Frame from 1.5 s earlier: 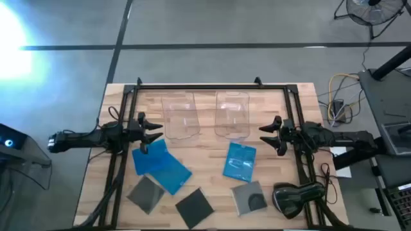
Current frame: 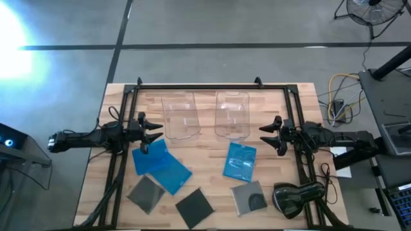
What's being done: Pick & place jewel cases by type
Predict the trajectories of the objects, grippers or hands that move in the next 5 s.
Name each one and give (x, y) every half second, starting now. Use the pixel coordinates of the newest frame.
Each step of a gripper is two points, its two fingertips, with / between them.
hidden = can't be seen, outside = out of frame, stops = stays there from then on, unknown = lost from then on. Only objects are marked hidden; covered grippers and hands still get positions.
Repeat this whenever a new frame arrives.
robot's right gripper: (260, 137)/(259, 129) (260, 137)/(259, 129) (260, 137)/(259, 129) (260, 137)/(259, 129) (260, 138)/(259, 129) (260, 137)/(259, 129) (260, 137)/(259, 129) (260, 137)/(259, 129) (260, 136)/(259, 130) (260, 126)/(259, 125) (261, 121)/(260, 123)

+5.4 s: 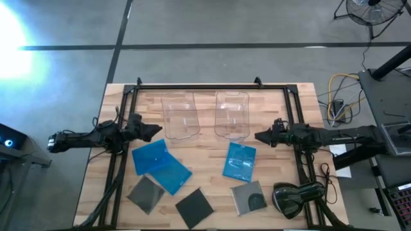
robot's left gripper: (162, 128)/(160, 126) (162, 124)/(160, 123) (157, 119)/(156, 119) (169, 135)/(172, 138) (180, 139)/(182, 144) (202, 153)/(204, 159) (220, 164)/(222, 169) (232, 168)/(234, 174) (231, 168)/(233, 174) stops
robot's right gripper: (254, 135)/(255, 138) (252, 148)/(256, 150) (253, 153)/(258, 155) (256, 155)/(262, 154) (254, 156)/(260, 154) (254, 156)/(260, 154) (253, 156)/(259, 155) (252, 157)/(258, 155) (252, 162)/(256, 160) (249, 161)/(251, 158) (247, 164)/(250, 162)

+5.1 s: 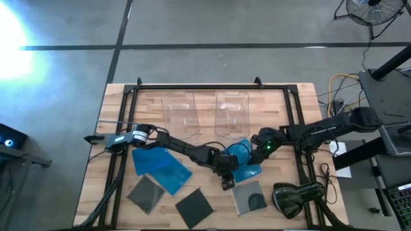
blue plastic disc case: (243, 160) (246, 160) (247, 125) (236, 115) (233, 116) (231, 121) stops
blue plastic disc case: (151, 157) (151, 157) (151, 157) (151, 157) (151, 157) (151, 157) (151, 157) (156, 159) (177, 165) (181, 166) (186, 167)
blue plastic disc case: (170, 173) (170, 173) (170, 173) (170, 173) (170, 173) (170, 173) (170, 173) (176, 173) (201, 175) (204, 177) (206, 178)
robot's left gripper: (229, 170)/(231, 175) (219, 163)/(221, 169) (211, 157)/(214, 162) (192, 155)/(195, 159) (180, 163)/(183, 166) (173, 160)/(176, 162) (154, 158)/(159, 161) (163, 163)/(168, 166) (192, 172)/(195, 174) (177, 160)/(181, 163) (167, 161)/(171, 164)
robot's right gripper: (246, 165)/(249, 162) (253, 166)/(253, 166) (249, 134)/(249, 133) (239, 122)/(239, 122) (230, 121)/(233, 121) (245, 120)/(251, 117) (249, 145)/(254, 140) (236, 159)/(240, 154) (234, 161)/(238, 156) (216, 168)/(221, 165) (201, 174)/(206, 170)

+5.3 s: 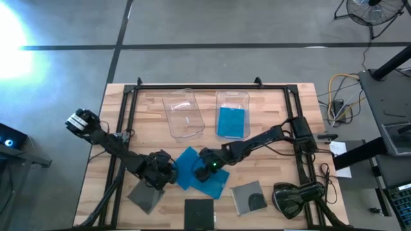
blue plastic disc case: (188, 168) (191, 166) (194, 164) (213, 138) (238, 108) (235, 116) (233, 120) (231, 122) stops
blue plastic disc case: (207, 178) (211, 172) (213, 168) (213, 168) (213, 168) (213, 168) (213, 168) (213, 168) (213, 168) (215, 169) (211, 173)
robot's left gripper: (173, 166)/(177, 169) (180, 176)/(183, 180) (181, 176)/(184, 180) (181, 186)/(184, 191) (182, 181)/(185, 185) (182, 180)/(186, 184) (183, 180)/(186, 184) (187, 170)/(191, 173) (192, 168)/(195, 173) (200, 179)/(203, 184) (188, 168)/(191, 172)
robot's right gripper: (197, 175)/(201, 171) (194, 165)/(200, 161) (197, 169)/(199, 167) (215, 146)/(215, 146) (244, 107)/(244, 107) (237, 123)/(238, 123) (256, 114)/(261, 110) (249, 155)/(253, 150) (233, 163)/(237, 159) (223, 168)/(227, 164) (221, 173)/(225, 169)

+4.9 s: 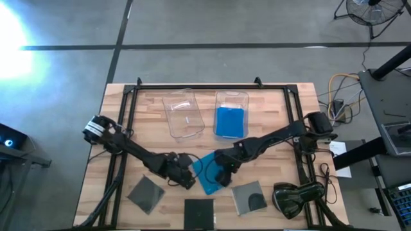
blue plastic disc case: (211, 173) (210, 174) (202, 178) (206, 174) (215, 156) (225, 134) (231, 117) stops
black jewel case: (200, 214) (200, 214) (195, 216) (195, 216) (195, 216) (195, 216) (195, 216) (195, 216) (195, 216) (195, 206) (196, 191)
robot's left gripper: (188, 167)/(192, 172) (195, 176)/(199, 180) (192, 175)/(195, 179) (195, 171)/(199, 175) (192, 173)/(195, 177) (187, 166)/(191, 170) (182, 177)/(186, 181) (184, 187)/(187, 192) (189, 203)/(188, 209) (192, 218)/(190, 225) (194, 183)/(195, 190)
robot's right gripper: (220, 180)/(223, 175) (219, 172)/(224, 169) (208, 178)/(210, 174) (207, 175)/(210, 172) (216, 164)/(216, 163) (236, 118)/(238, 118) (242, 127)/(249, 124) (243, 146)/(248, 140) (233, 185)/(235, 177) (226, 182)/(229, 174) (225, 174)/(230, 167)

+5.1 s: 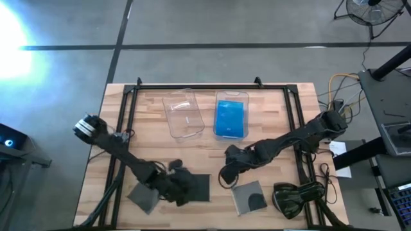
black jewel case: (196, 187) (196, 187) (195, 188) (190, 184) (207, 180) (213, 177) (211, 178) (203, 183) (199, 189) stops
robot's left gripper: (193, 179)/(195, 185) (180, 183)/(183, 187) (180, 190)/(183, 195) (179, 192)/(181, 197) (184, 187)/(186, 192) (187, 185)/(190, 190) (193, 177)/(196, 181) (190, 183)/(192, 188) (185, 186)/(187, 191) (186, 184)/(189, 188) (180, 186)/(183, 191)
robot's right gripper: (225, 172)/(231, 166) (215, 182)/(221, 179) (207, 192)/(213, 189) (196, 182)/(200, 177) (196, 187)/(200, 183) (220, 172)/(226, 166) (222, 177)/(228, 172) (214, 185)/(219, 180) (198, 183)/(202, 178) (205, 188)/(209, 185) (204, 177)/(205, 177)

